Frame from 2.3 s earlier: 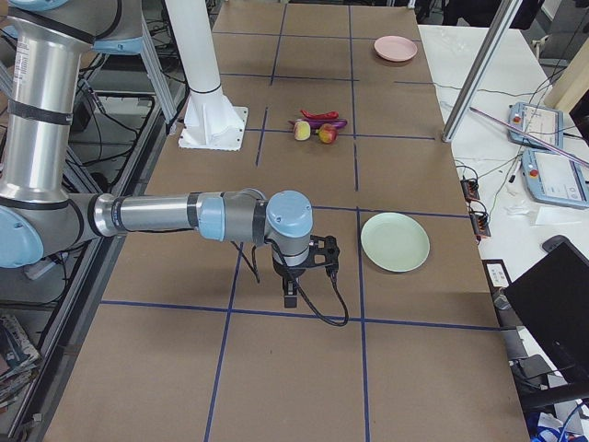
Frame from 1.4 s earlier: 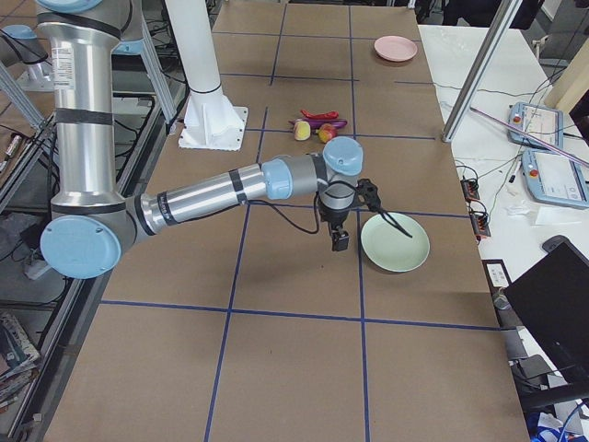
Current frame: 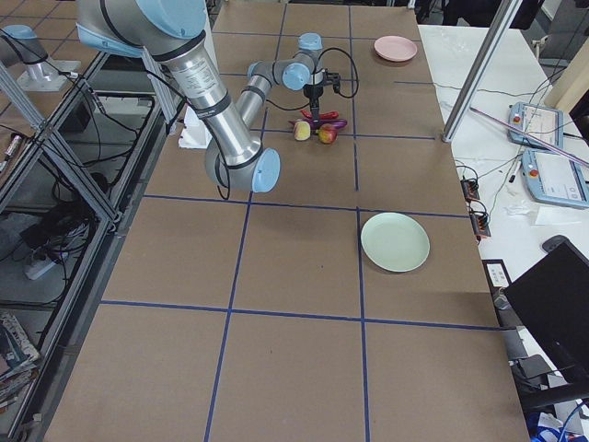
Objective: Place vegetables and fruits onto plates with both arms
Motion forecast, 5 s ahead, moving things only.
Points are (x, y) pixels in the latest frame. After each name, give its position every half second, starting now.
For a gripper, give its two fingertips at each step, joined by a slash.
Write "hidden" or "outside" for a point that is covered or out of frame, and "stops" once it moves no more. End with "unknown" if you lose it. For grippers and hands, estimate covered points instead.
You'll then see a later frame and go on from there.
yellow-pink peach: (302, 131) (302, 131) (302, 131) (312, 127) (334, 126) (369, 164) (387, 204) (393, 232) (386, 240) (383, 244) (383, 244)
robot's left gripper: outside outside outside outside outside outside outside outside outside outside outside/(342, 7)
robot's right gripper: (314, 111)/(316, 125) (307, 118)/(309, 131) (302, 125)/(304, 137) (305, 120)/(306, 130) (335, 115)/(336, 128) (368, 153)/(375, 167) (392, 201)/(403, 217) (386, 228)/(396, 245) (386, 232)/(395, 255) (396, 238)/(404, 264) (373, 251)/(380, 280)

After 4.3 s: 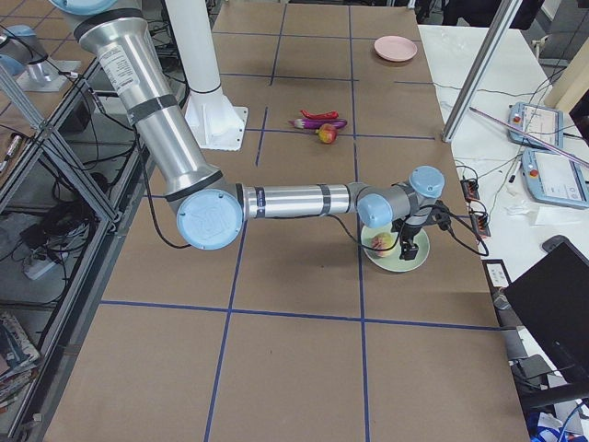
red chili pepper: (319, 115) (319, 115) (319, 115) (319, 115) (319, 115) (319, 115) (319, 115) (319, 115) (319, 115) (342, 95) (364, 74)
robot's left gripper: outside outside (347, 20)/(343, 26) (333, 62)/(331, 68) (317, 97)/(316, 107) (313, 109)/(312, 119) (314, 112)/(314, 119) (314, 114)/(314, 120) (314, 115)/(314, 120) (321, 110)/(322, 113) (355, 80)/(356, 82)
robot's right gripper: (394, 233)/(402, 258) (388, 248)/(396, 276) (345, 257)/(350, 287) (320, 264)/(325, 294) stops

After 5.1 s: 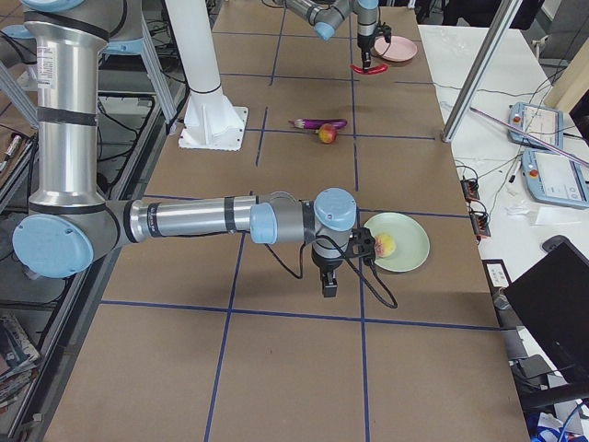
red pomegranate: (328, 134) (328, 134) (328, 134) (328, 134) hidden hidden hidden (328, 134) (328, 134) (342, 143) (362, 156)
red chili pepper: (369, 70) (385, 49) (394, 38) (390, 43) stops
robot's left gripper: (363, 72)/(363, 75) (385, 44)/(385, 47) (389, 36)/(389, 39) (390, 30)/(389, 42) (385, 33)/(383, 44) stops
robot's right gripper: (322, 261)/(326, 291) (322, 260)/(326, 291) (322, 257)/(327, 287) (326, 236)/(333, 264) (344, 182)/(351, 207) (340, 136)/(344, 155) (340, 118)/(342, 133) (336, 118)/(337, 131) (330, 124)/(331, 137) (328, 129)/(329, 140) (351, 131)/(352, 141)

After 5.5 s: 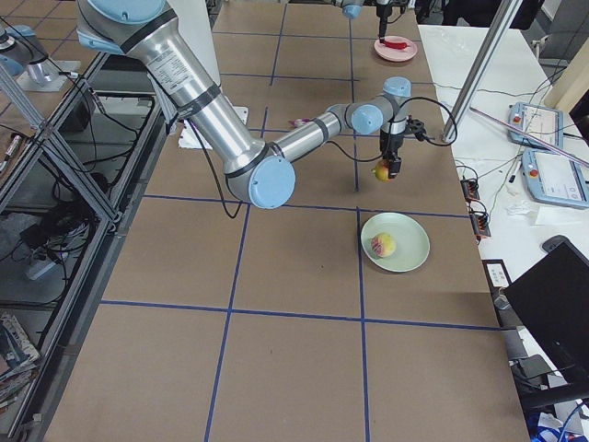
red pomegranate: (384, 170) (394, 200) (404, 230) stops
purple eggplant: (320, 123) (320, 123) (320, 123) (320, 123) (320, 123) (320, 123) (320, 123) (329, 113) (351, 86) (374, 59) (390, 42)
robot's left gripper: (381, 36)/(379, 45) (381, 36)/(379, 45) (381, 36)/(379, 45) (377, 49)/(376, 58) (363, 72)/(362, 79) (350, 92)/(351, 100) (330, 115)/(330, 126) (321, 124)/(320, 133) (338, 112)/(338, 117) (374, 66)/(374, 70) (389, 39)/(388, 43)
robot's right gripper: (385, 165)/(390, 178) (400, 216)/(409, 230) (401, 218)/(413, 237) (411, 214)/(420, 239) (365, 252)/(371, 280) (315, 274)/(318, 304) stops

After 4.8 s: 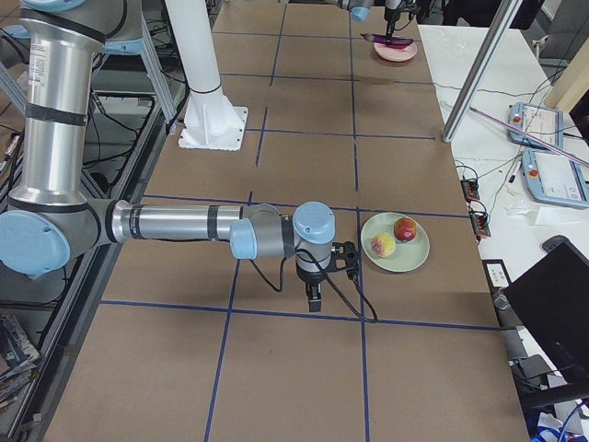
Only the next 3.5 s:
robot's left gripper: (386, 44)/(385, 48) (393, 40)/(392, 44) (394, 35)/(390, 45) (385, 21)/(382, 28) (374, 5)/(370, 12) outside outside outside
robot's right gripper: (310, 275)/(314, 306) (311, 274)/(314, 305) (311, 274)/(314, 305) (311, 274)/(314, 305) (310, 275)/(313, 306) (308, 272)/(310, 303) (295, 263)/(294, 295) (287, 267)/(286, 299)

